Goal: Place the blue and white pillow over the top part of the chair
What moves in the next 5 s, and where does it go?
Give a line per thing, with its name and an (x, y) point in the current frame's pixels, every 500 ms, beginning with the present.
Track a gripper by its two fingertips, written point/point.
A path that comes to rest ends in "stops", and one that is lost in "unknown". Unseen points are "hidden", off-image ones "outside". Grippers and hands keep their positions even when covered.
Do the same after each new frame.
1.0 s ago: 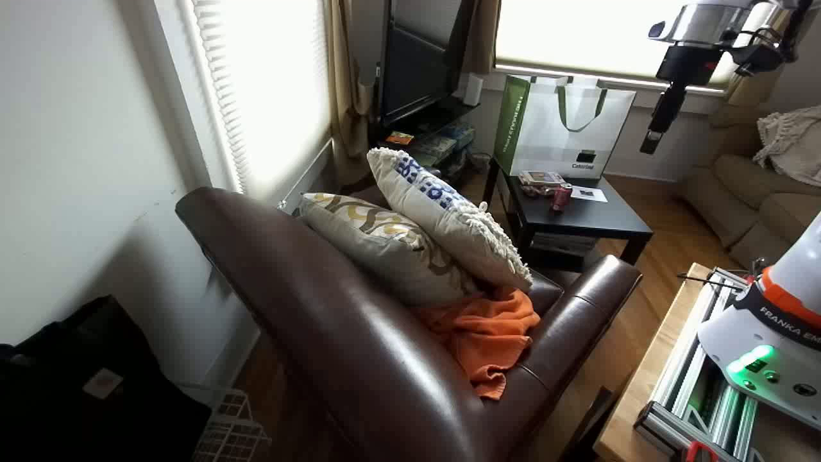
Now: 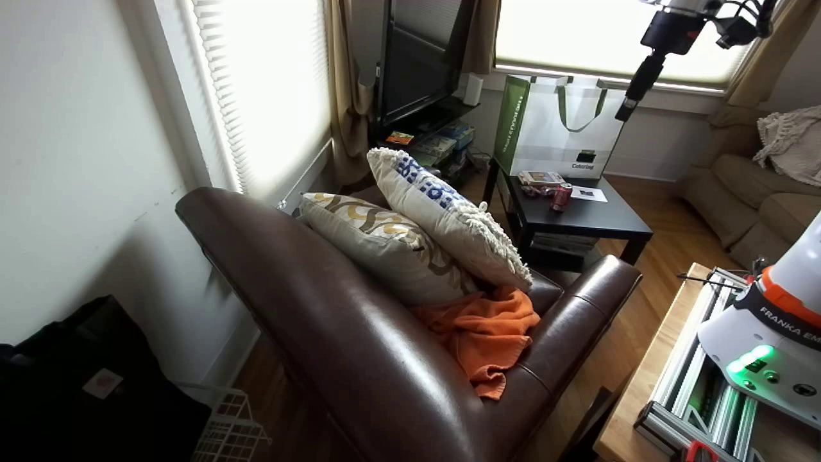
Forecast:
blue and white pillow: (449, 217) (449, 217) (449, 217) (449, 217) (449, 217) (449, 217) (449, 217) (451, 219) (454, 224) (452, 223) (434, 206)
gripper: (626, 112)/(621, 120) (553, 89)/(544, 95) (481, 111)/(463, 116) (457, 132)/(431, 134) (460, 145)/(432, 153) (448, 172)/(422, 186) (440, 182)/(414, 196) (455, 190)/(432, 206) (449, 201)/(439, 208) (443, 196)/(439, 199) (417, 163)/(413, 166)

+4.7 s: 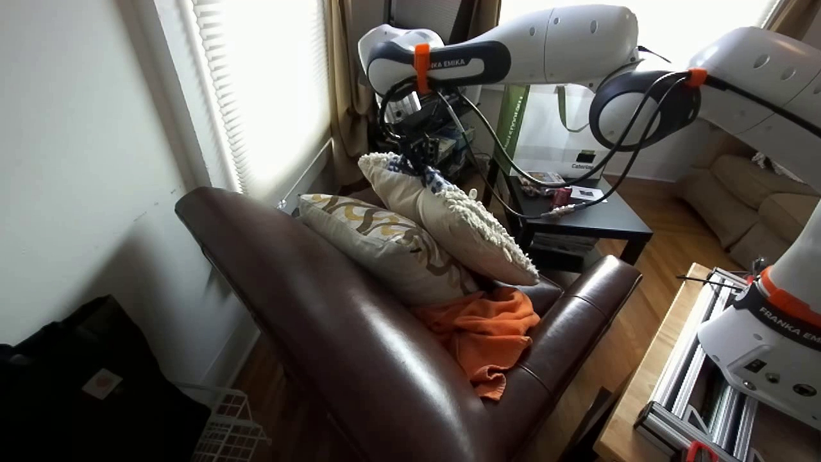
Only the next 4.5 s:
blue and white pillow: (448, 218) (422, 195) (401, 179) (390, 179) (369, 172) (351, 169) (333, 166) (296, 196) (262, 227) (266, 230)
gripper: (433, 182)/(429, 185) (402, 149)/(399, 153) (387, 135)/(384, 139) (369, 139)/(368, 145) (344, 116)/(344, 125) (344, 118)/(344, 126) (285, 98)/(285, 107) (212, 57)/(215, 70) outside/(195, 54) outside/(228, 53)

